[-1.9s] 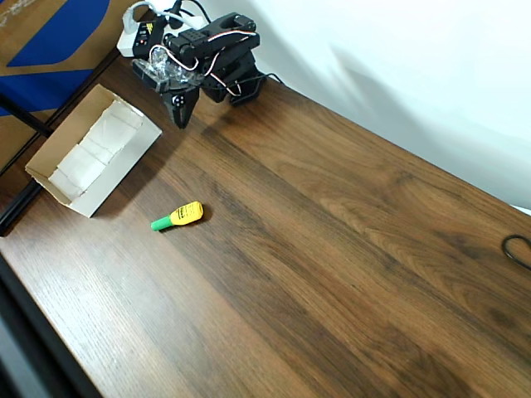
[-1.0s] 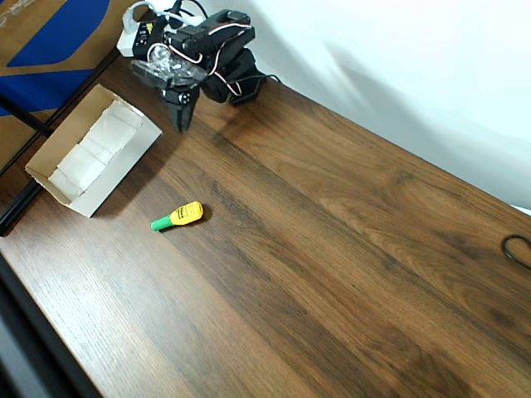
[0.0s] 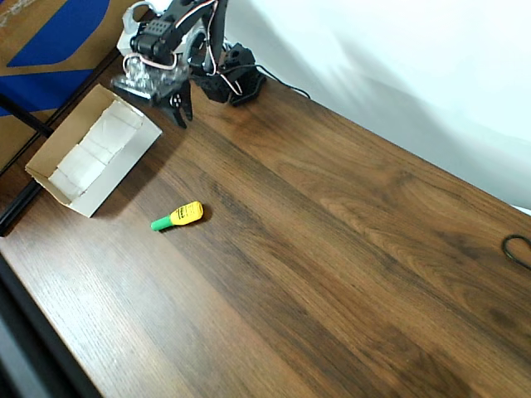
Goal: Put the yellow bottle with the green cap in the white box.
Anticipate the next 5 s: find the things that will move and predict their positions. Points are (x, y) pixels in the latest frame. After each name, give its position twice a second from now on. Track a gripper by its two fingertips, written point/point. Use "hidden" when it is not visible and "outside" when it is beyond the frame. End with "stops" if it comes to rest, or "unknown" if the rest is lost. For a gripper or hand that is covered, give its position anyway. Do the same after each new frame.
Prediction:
gripper: (156, 150)/(162, 147) (145, 175)/(152, 170) (155, 197)/(162, 190) (175, 210)/(181, 200) (159, 216)/(167, 205) (149, 229)/(161, 215) (155, 236)/(166, 221) (165, 234)/(169, 218) (169, 240)/(173, 224) (178, 243)/(181, 226) (174, 246)/(178, 228)

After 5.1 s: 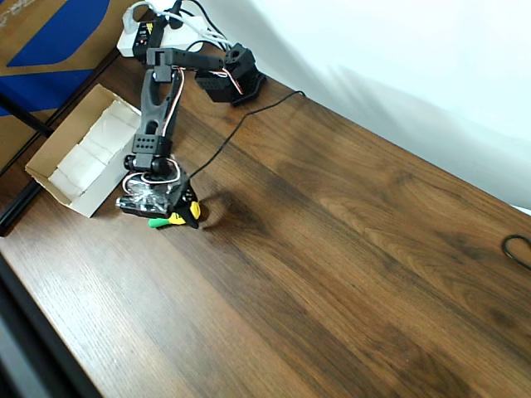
yellow bottle with green cap: (177, 215) (176, 213) (174, 209) (171, 203) (169, 197) (156, 191) (134, 178) (106, 155) (98, 138) (90, 122) (94, 124)
gripper: (178, 248)/(182, 229) (174, 248)/(179, 229) (146, 236)/(153, 221) (154, 238)/(160, 224) (158, 239)/(161, 231) (156, 239)/(157, 235) (109, 220)/(112, 217) (73, 192)/(78, 190) (60, 169)/(65, 168) (48, 145)/(53, 145) (53, 146)/(59, 146)

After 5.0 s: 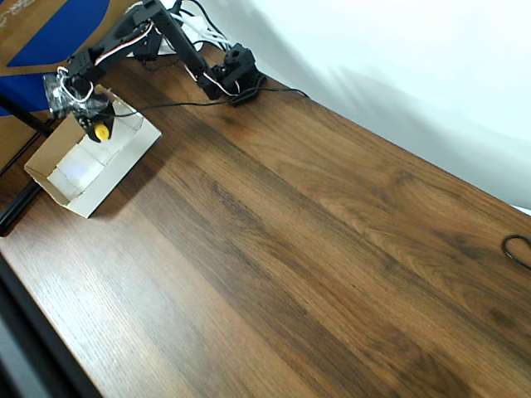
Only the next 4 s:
yellow bottle with green cap: (94, 124) (83, 127) (94, 143) (99, 145) stops
gripper: (53, 146)/(59, 146) (37, 147)/(42, 147) (48, 151)/(55, 151) (50, 150)/(59, 151) (55, 134)/(55, 134) (99, 108)/(99, 108) (142, 132)/(142, 132) (159, 141)/(159, 141) (168, 145)/(168, 145)

